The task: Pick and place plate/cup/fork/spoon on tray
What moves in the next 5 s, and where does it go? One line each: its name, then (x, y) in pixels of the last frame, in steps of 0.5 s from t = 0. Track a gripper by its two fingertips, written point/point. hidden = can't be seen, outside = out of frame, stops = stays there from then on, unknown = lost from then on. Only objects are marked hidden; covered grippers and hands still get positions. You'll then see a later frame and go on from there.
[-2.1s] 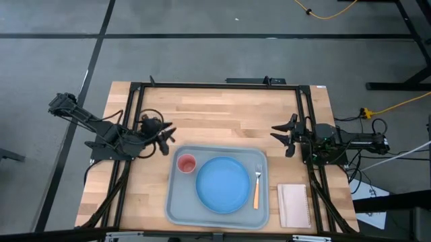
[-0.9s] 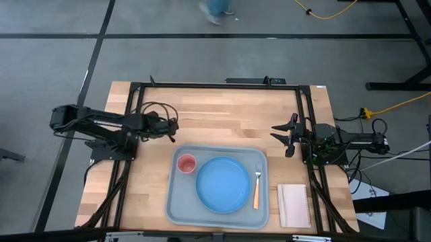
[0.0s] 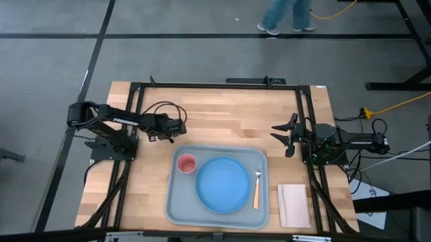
robot's left gripper: (170, 136)/(174, 135) (162, 140)/(167, 140) (157, 135)/(162, 135) (156, 136)/(161, 136) (159, 138)/(161, 138) (161, 138)/(161, 138) (161, 140)/(161, 140) (159, 144)/(159, 144) (161, 142)/(161, 142) (163, 143)/(163, 143) (159, 137)/(159, 137)

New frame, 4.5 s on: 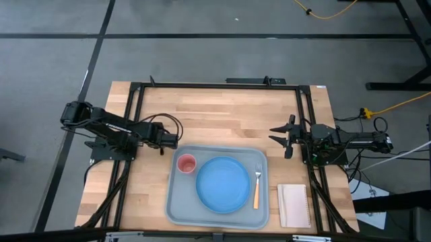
dark metal spoon: (162, 141) (162, 141) (162, 140) (164, 137) (166, 133) (168, 132) (169, 131) (171, 130) stops
robot's left gripper: (163, 143)/(163, 143) (159, 137)/(159, 137) (152, 134)/(152, 134) (155, 134)/(155, 134) (164, 127)/(164, 127) (165, 126)/(165, 126) (173, 123)/(173, 123) (175, 124)/(175, 124) (169, 112)/(169, 112) (169, 125)/(169, 125) (172, 125)/(172, 125)
robot's right gripper: (269, 136)/(270, 130) (269, 136)/(270, 130) (273, 120)/(276, 115) stops

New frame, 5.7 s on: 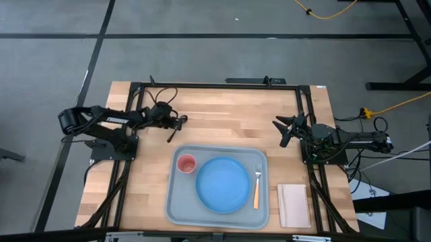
robot's left gripper: (180, 122)/(180, 122) (186, 126)/(186, 126) (187, 133)/(188, 133) (176, 120)/(178, 120) (175, 120)/(177, 121) (176, 119)/(179, 120) (178, 119)/(181, 120) (178, 119)/(181, 120) (181, 121)/(183, 122) (183, 123)/(186, 124) (184, 123)/(185, 124)

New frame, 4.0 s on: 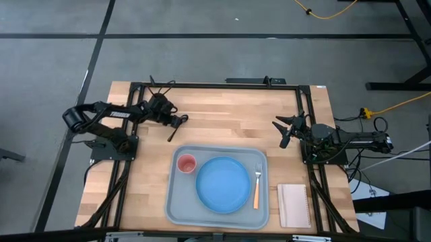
dark metal spoon: (178, 128) (179, 128) (179, 127) (178, 126) (171, 125) (169, 136) (166, 162) (151, 186) (150, 188) (146, 192) (140, 197)
robot's left gripper: (181, 121)/(183, 122) (183, 123)/(186, 124) (184, 123)/(185, 124) (186, 120)/(186, 120) (175, 116)/(175, 116) (179, 123)/(179, 123) (179, 152)/(179, 152) (159, 175)/(159, 175) (153, 176)/(153, 176) (146, 181)/(146, 181) (140, 186)/(140, 186)

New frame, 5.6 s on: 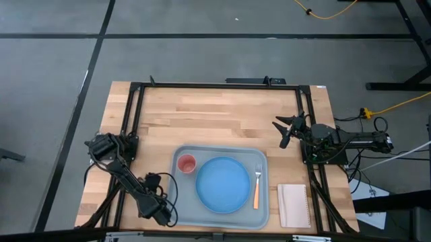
robot's left gripper: (141, 187)/(143, 188) (155, 189)/(157, 190) (150, 198)/(150, 199) (142, 201)/(142, 201) (141, 195)/(142, 196) (145, 203)/(145, 203) (151, 200)/(155, 201) (149, 189)/(153, 190) (155, 196)/(158, 198) (148, 195)/(151, 197) (153, 205)/(157, 206)

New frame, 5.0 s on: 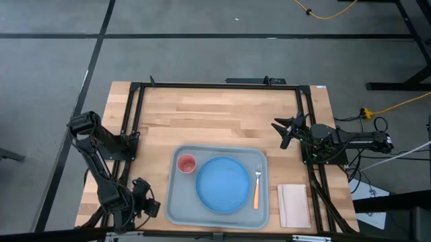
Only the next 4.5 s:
robot's left gripper: (153, 205)/(157, 206) (146, 201)/(151, 204) (161, 197)/(165, 199) (166, 195)/(171, 196) (145, 197)/(152, 197) (150, 189)/(157, 191) (150, 188)/(157, 189) (146, 186)/(153, 187) (145, 192)/(152, 193) (151, 192)/(158, 192)

